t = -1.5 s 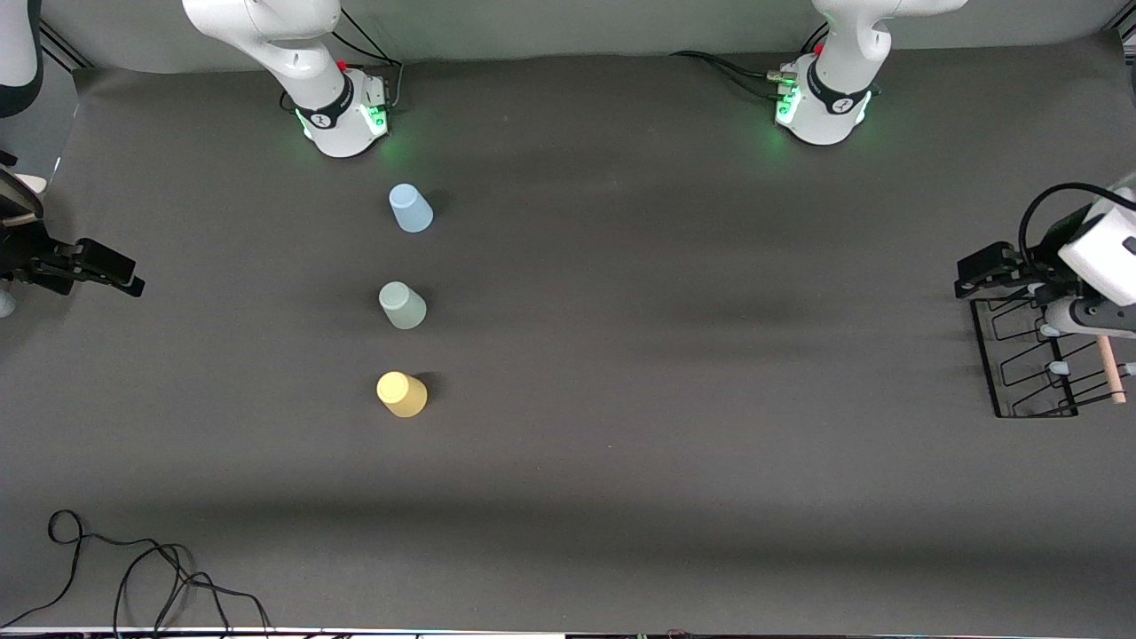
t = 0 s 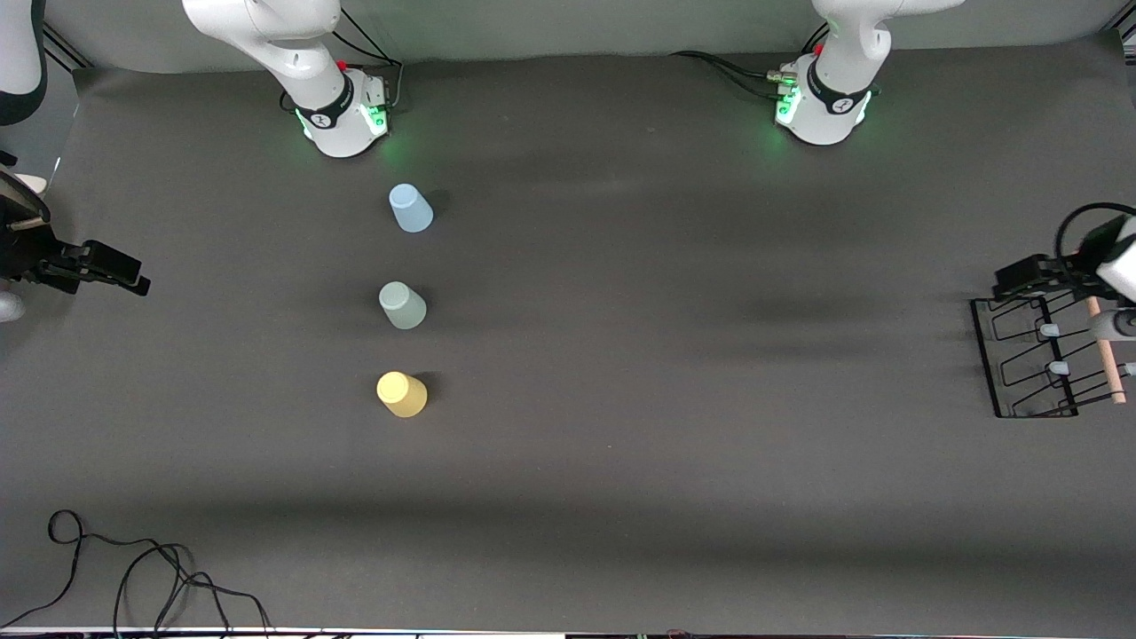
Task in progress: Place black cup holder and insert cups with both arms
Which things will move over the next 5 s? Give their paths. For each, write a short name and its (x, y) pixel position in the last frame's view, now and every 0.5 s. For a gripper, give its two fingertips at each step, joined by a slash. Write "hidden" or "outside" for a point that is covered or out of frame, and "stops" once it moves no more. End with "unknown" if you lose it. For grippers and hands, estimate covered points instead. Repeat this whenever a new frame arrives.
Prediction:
black wire cup holder with wooden handle: (1053, 344) (1053, 344) (1053, 344) (1053, 345) (1054, 345) (1055, 346) (1064, 348) (1083, 351) (1044, 355) (835, 355) (651, 344)
robot's left gripper: (1001, 296)/(1074, 294) (1122, 279)/outside outside (1104, 305)/outside (1070, 314)/(1126, 317) (1081, 319)/(1103, 320) (1097, 322)/(1107, 323) outside (1088, 328)/(1101, 328) (844, 325)/(856, 326) (640, 306)/(650, 306)

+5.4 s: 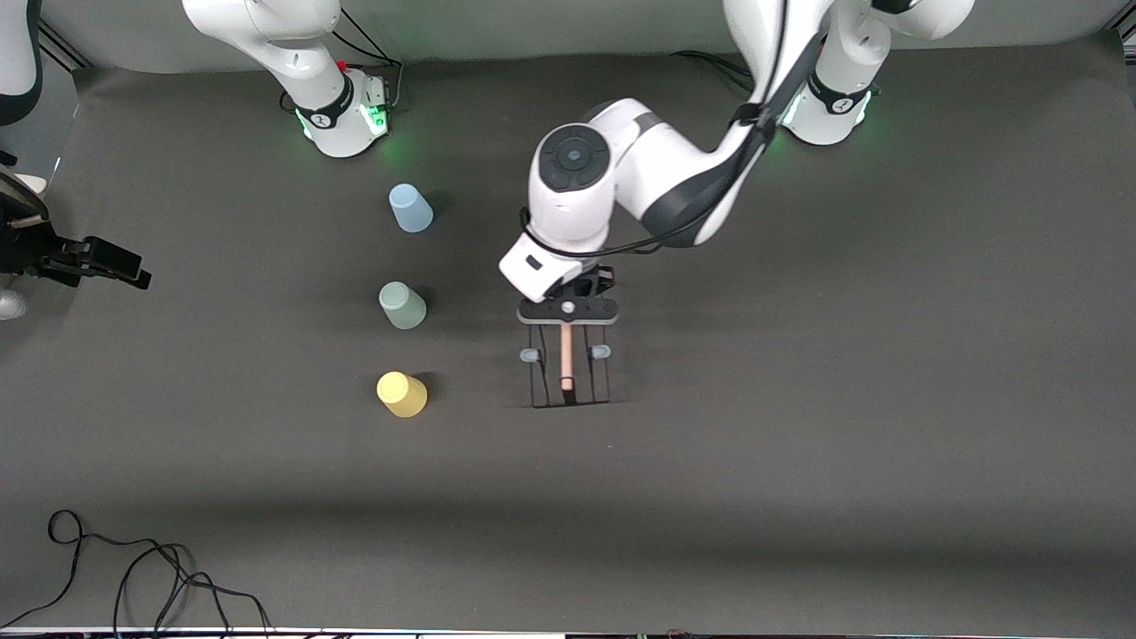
pale green cup: (403, 305) (403, 305) (403, 305) (403, 305) (403, 305) (403, 305) (403, 305) (395, 299) (391, 292) (428, 285) (498, 281)
robot's left gripper: (559, 301)/(569, 301) (545, 307)/(554, 307) (545, 310)/(554, 310) (532, 312)/(560, 311) (567, 297)/(629, 296) (760, 268)/(837, 272) (919, 258)/(998, 253) (960, 260)/(1039, 253) (960, 264)/(1039, 260) (960, 268)/(1038, 264) (975, 274)/(1054, 269)
robot's right gripper: (82, 281)/(146, 283) (89, 274)/(150, 277) (139, 265)/(197, 270) (220, 272)/(274, 280) (305, 275)/(353, 284) (340, 294)/(383, 301) (369, 297)/(410, 304) (376, 296)/(409, 303) (369, 282)/(399, 288) (419, 265)/(449, 276) (485, 266)/(514, 281)

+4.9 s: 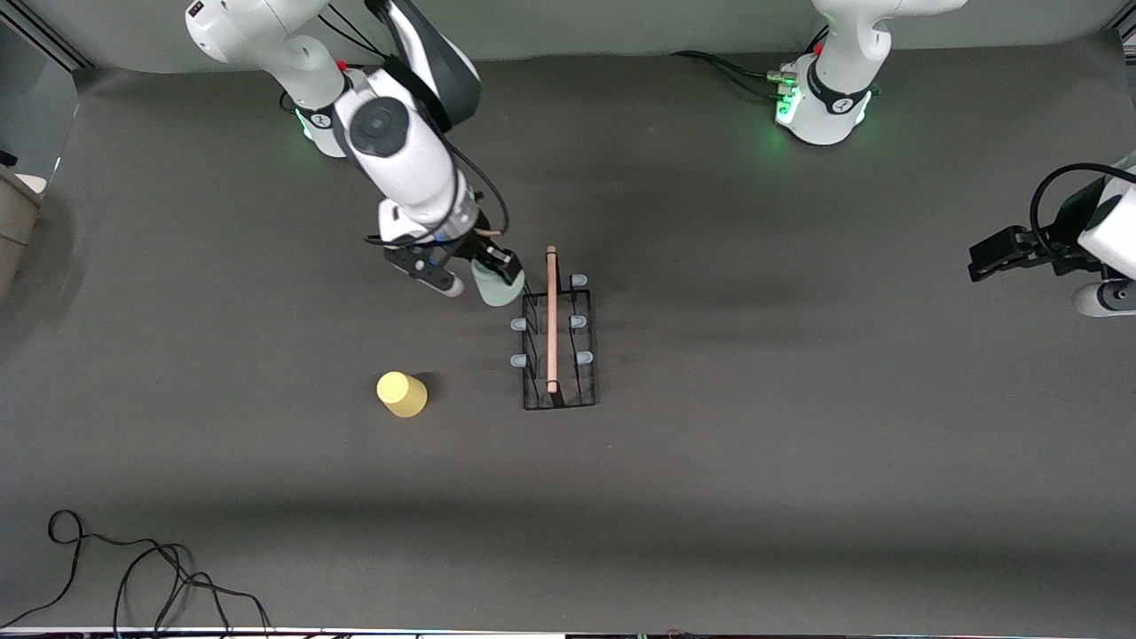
pale green cup: (497, 280) (507, 288) (518, 300) stops
yellow cup: (401, 394) (401, 394) (401, 394) (401, 394) (401, 394) (401, 394) (401, 394) (401, 394) (407, 393) (413, 381) (442, 363)
robot's right gripper: (481, 264)/(510, 279) (495, 275)/(524, 291) (494, 275)/(527, 294) (491, 279)/(527, 299) (420, 318)/(468, 332) (359, 364)/(405, 376) (365, 383)/(410, 395) (373, 390)/(417, 401) (384, 393)/(414, 400) (382, 380)/(414, 387) (421, 352)/(455, 364)

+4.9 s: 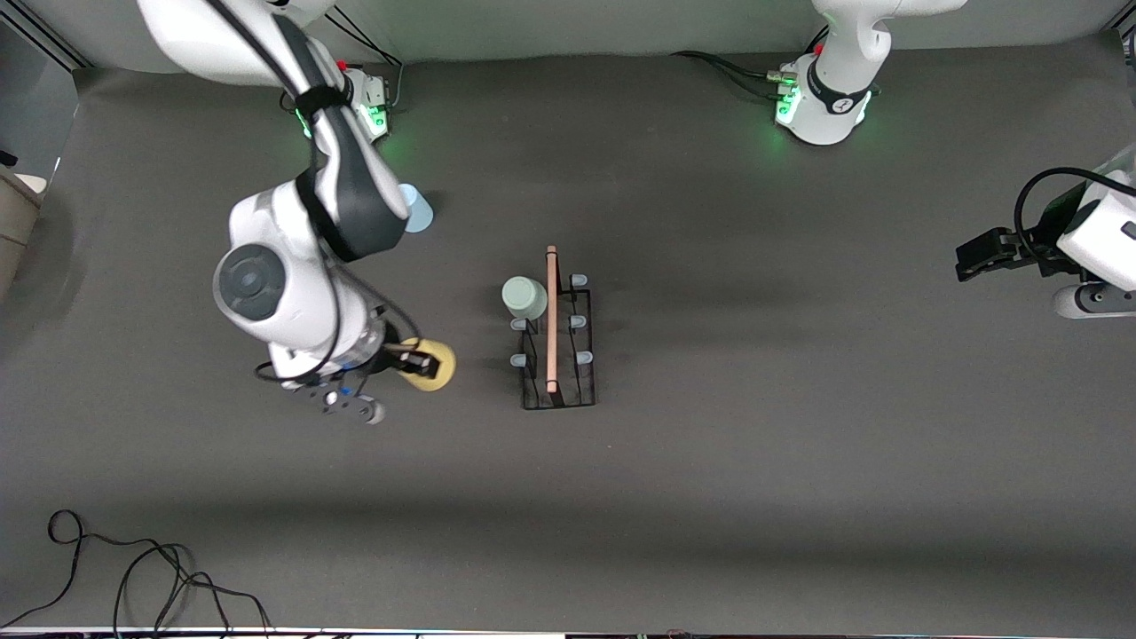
yellow cup: (426, 364) (489, 359) (521, 365) stops
robot's right gripper: (398, 362)/(432, 372) (481, 340)/(514, 354) (495, 356)/(528, 370) (470, 353)/(518, 376) (305, 288)/(364, 302) (151, 264)/(209, 271) (138, 273)/(198, 281) (137, 276)/(198, 283) (133, 277)/(193, 283) (114, 271)/(175, 276) (121, 274)/(183, 279)

